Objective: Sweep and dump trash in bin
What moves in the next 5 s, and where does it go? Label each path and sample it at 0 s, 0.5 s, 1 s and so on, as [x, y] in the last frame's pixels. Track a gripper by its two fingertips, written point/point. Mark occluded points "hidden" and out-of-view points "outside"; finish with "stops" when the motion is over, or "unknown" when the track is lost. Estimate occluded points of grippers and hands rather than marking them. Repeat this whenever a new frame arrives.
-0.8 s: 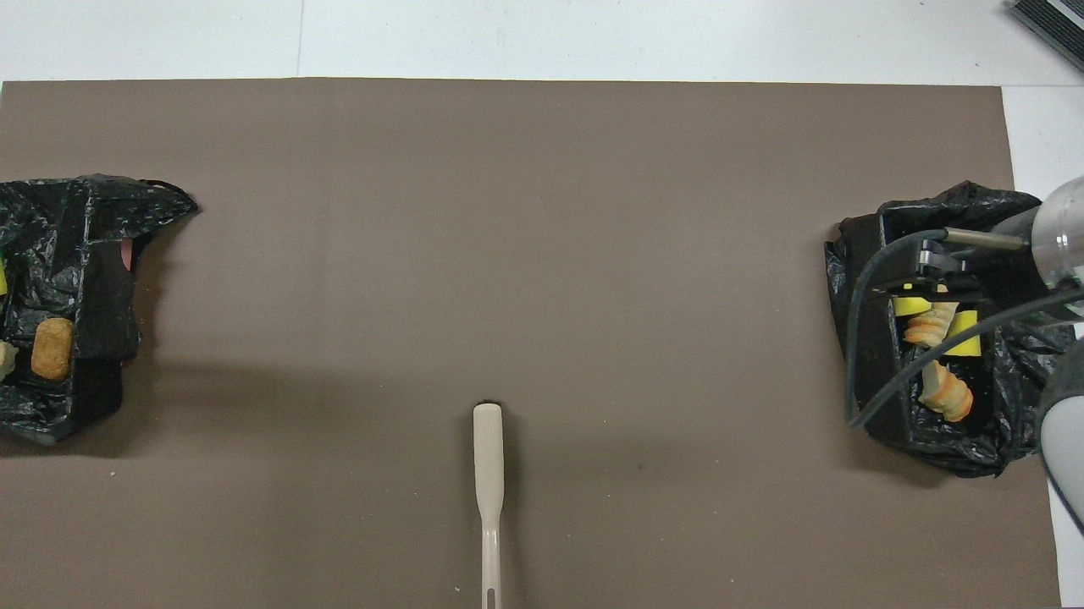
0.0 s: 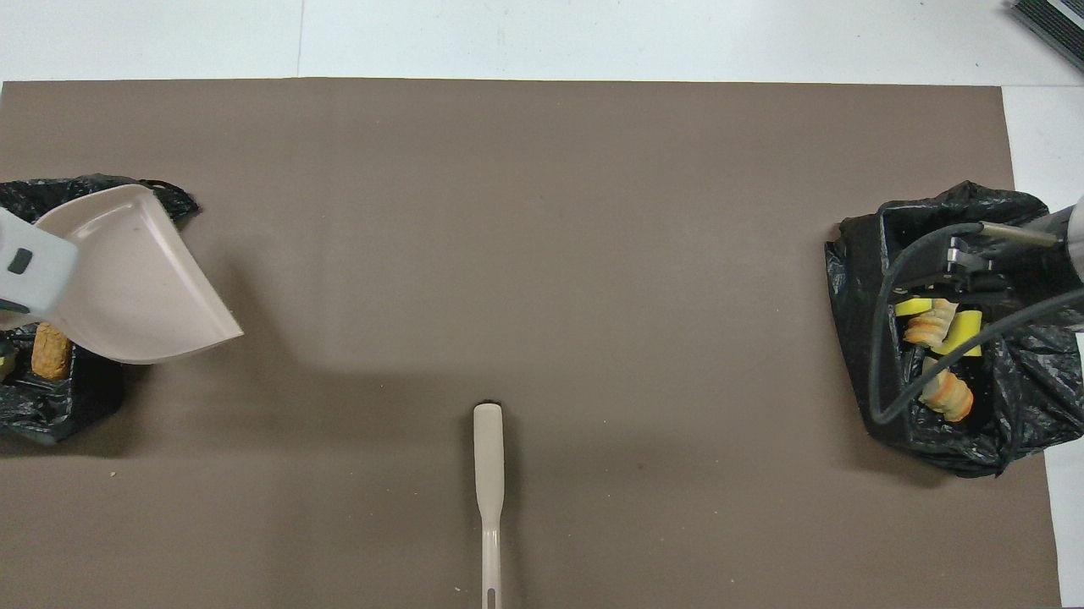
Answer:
beige plastic dustpan: [124, 279] [302, 299] [409, 296] [493, 275] [506, 274] stops
robot's left gripper: outside [200, 381]/[179, 363] [352, 394]/[327, 382] [464, 363]/[441, 357] [501, 350]/[479, 348] [486, 322]/[422, 323] [395, 275]/[329, 280] [265, 253]/[194, 249] [127, 264]/[39, 259] [73, 297]/outside [73, 298]/outside

